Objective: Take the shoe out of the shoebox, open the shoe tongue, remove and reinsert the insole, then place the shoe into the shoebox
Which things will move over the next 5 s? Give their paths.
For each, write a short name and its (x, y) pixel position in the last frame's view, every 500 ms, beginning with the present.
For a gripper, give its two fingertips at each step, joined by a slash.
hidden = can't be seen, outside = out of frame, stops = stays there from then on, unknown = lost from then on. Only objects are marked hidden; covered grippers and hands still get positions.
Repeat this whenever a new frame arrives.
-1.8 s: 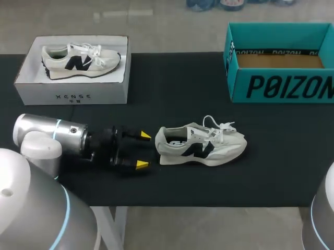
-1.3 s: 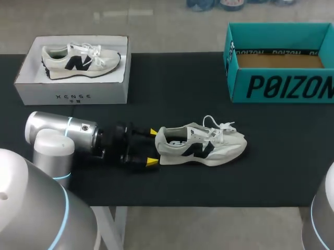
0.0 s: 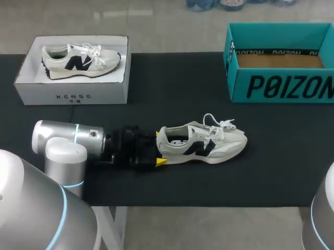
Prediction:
robot's right gripper: outside outside (305, 142)/(312, 142) (249, 143)/(267, 141) (223, 150)/(254, 140) (224, 138)/(255, 125) (221, 127)/(248, 114) (212, 129)/(237, 116) (202, 126)/(228, 115) (193, 127)/(218, 117) (187, 132)/(212, 122)

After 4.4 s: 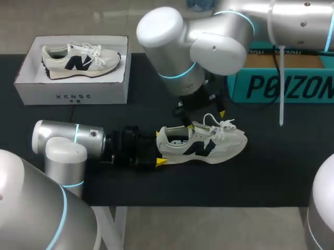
robot's right gripper: (195, 127)/(220, 116) (187, 130)/(213, 120) (187, 136)/(212, 126) (193, 137)/(218, 127) (200, 134)/(217, 128) (215, 128)/(216, 128) (222, 127)/(227, 126) (215, 127)/(233, 122) (216, 124)/(233, 120) (204, 138)/(228, 121) (208, 145)/(222, 118)

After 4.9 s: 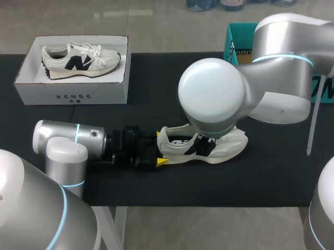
robot's right gripper: (207, 144)/(224, 119) (205, 141)/(210, 112) (203, 135)/(198, 106) (205, 135)/(196, 108) (195, 132)/(191, 119) (193, 126)/(193, 126) (197, 129)/(197, 128) (197, 130)/(197, 130) (195, 134)/(195, 132) (197, 140)/(196, 132) (196, 149)/(195, 140)

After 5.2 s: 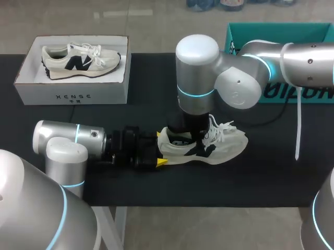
black insole with white logo: (202, 145) (202, 145) (202, 145) (202, 144) (203, 139) (197, 135) (189, 132) (184, 130) (185, 130) (185, 130) (183, 127)
robot's right gripper: (197, 151)/(195, 142) (199, 148)/(198, 147) (199, 148)/(199, 148) (201, 141)/(201, 141) (203, 133)/(203, 133) (195, 130)/(195, 129) (180, 119)/(180, 119) (181, 124)/(180, 115) (184, 124)/(183, 113) (183, 127)/(182, 118) (180, 129)/(180, 122)

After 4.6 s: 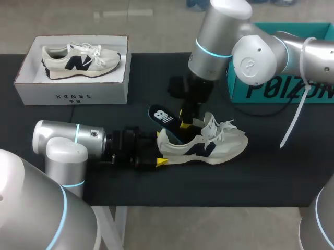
black insole with white logo: (185, 130) (182, 126) (180, 122) (179, 113) (181, 105) (185, 97) (195, 80) (201, 77) (201, 77) (201, 86) (193, 95)
robot's right gripper: (183, 127)/(182, 119) (180, 129)/(179, 123) (176, 124)/(176, 123) (174, 98)/(174, 98) (179, 98)/(179, 98) (182, 86)/(182, 86) (196, 74)/(196, 73) (205, 70)/(205, 70) (205, 71)/(205, 70) (205, 76)/(205, 75) (198, 84)/(198, 84)

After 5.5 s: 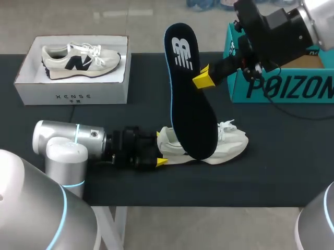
black insole with white logo: (190, 94) (190, 94) (190, 94) (190, 94) (190, 94) (191, 94) (192, 93) (202, 94) (209, 94) stops
robot's left gripper: (166, 142)/(167, 161) (161, 135)/(162, 158) (151, 136)/(149, 160) (147, 122)/(143, 145) (152, 117)/(146, 140) (157, 108)/(151, 132) (160, 107)/(155, 131) (160, 107)/(155, 132) (161, 107)/(156, 131) (177, 103)/(173, 128) (183, 115)/(182, 136)
robot's right gripper: (195, 84)/(195, 84) (195, 84)/(195, 84) (195, 84)/(195, 84) (195, 84)/(195, 84) (195, 84)/(195, 84) (195, 84)/(195, 84) (196, 83)/(196, 83) (212, 83)/(212, 82) (214, 85)/(214, 85) stops

